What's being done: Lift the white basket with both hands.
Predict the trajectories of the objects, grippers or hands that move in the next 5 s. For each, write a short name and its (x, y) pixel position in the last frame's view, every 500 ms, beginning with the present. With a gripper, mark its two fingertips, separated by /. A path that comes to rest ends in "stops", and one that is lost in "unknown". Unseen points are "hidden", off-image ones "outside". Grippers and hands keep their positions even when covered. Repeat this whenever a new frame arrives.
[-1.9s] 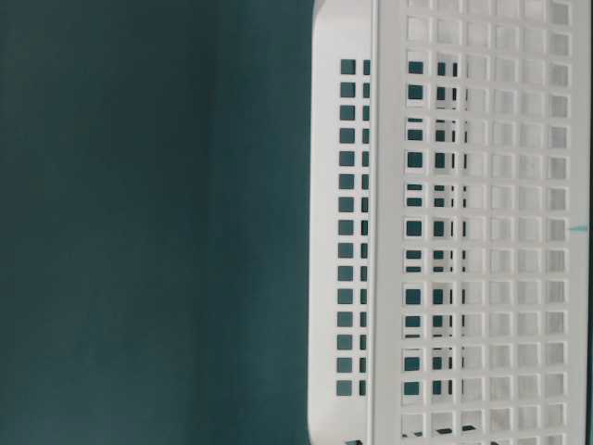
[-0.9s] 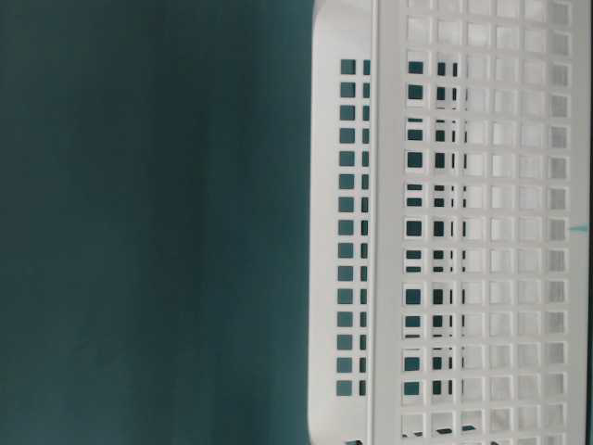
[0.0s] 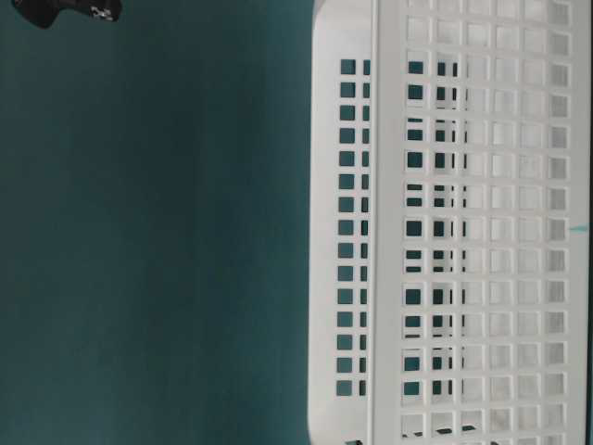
white plastic basket: (450, 225) (450, 225) (450, 225) (450, 225) (450, 225) (447, 226) (442, 226) (314, 226) (118, 220) (15, 213) (0, 205)
left gripper: outside outside (333, 436)/(328, 432) (418, 406)/(414, 404) (444, 390)/(440, 388) (444, 404)/(425, 407) (442, 425)/(406, 433) (313, 440)/(276, 443) (132, 437)/(95, 443) outside outside
right gripper: outside outside (372, 27)/(369, 30) (439, 49)/(434, 52) (456, 56)/(452, 59) (454, 39)/(436, 49) (450, 17)/(415, 36) (330, 18)/(291, 33) (147, 11)/(110, 23) outside outside

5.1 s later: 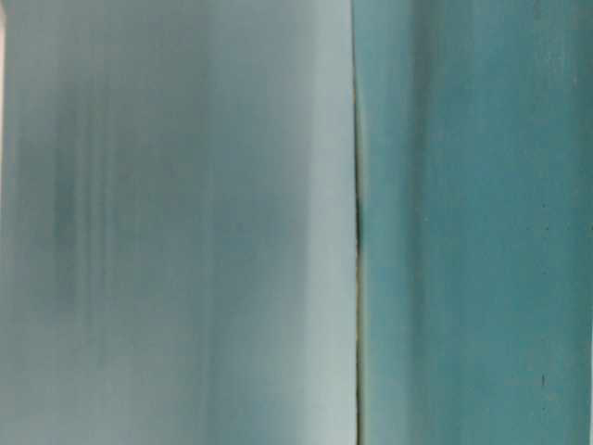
white plastic basket: (0, 204) hidden hidden (0, 208) (24, 213) (150, 221) (253, 226) (329, 231) (385, 227) (418, 226) (430, 227)
left gripper: outside outside outside outside outside (198, 437)/(158, 443) (243, 434)/(205, 443) (324, 434)/(286, 442) (379, 432)/(348, 441) (407, 437)/(379, 442) (421, 440)/(391, 443)
right gripper: outside outside outside outside outside (218, 21)/(176, 30) (265, 23)/(224, 33) (343, 13)/(302, 29) (396, 6)/(359, 22) (434, 1)/(395, 16) (447, 1)/(411, 14)

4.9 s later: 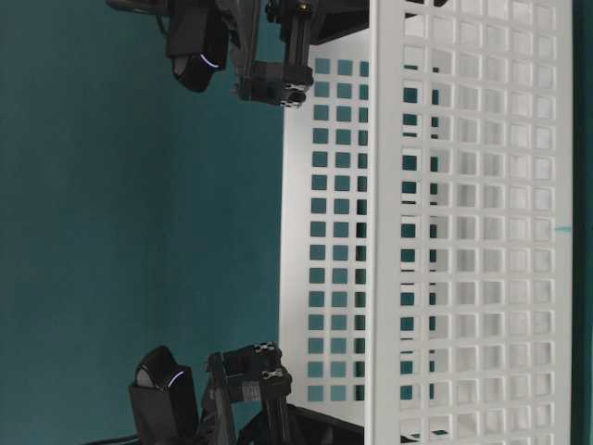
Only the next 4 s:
white plastic basket: (428, 227) (441, 225) (442, 225) (445, 226) (453, 231) stops
left gripper: (419, 440)/(389, 443) (435, 439)/(405, 443) (436, 441)/(406, 443) (439, 435)/(415, 435) (448, 405)/(441, 398) (427, 407)/(420, 402) (352, 426)/(346, 421) outside outside
right gripper: (446, 1)/(409, 15) (458, 0)/(425, 12) (460, 0)/(427, 12) (464, 6)/(434, 18) (466, 37)/(452, 40) (432, 49)/(424, 52) (340, 60)/(335, 63) (154, 57)/(148, 59) outside

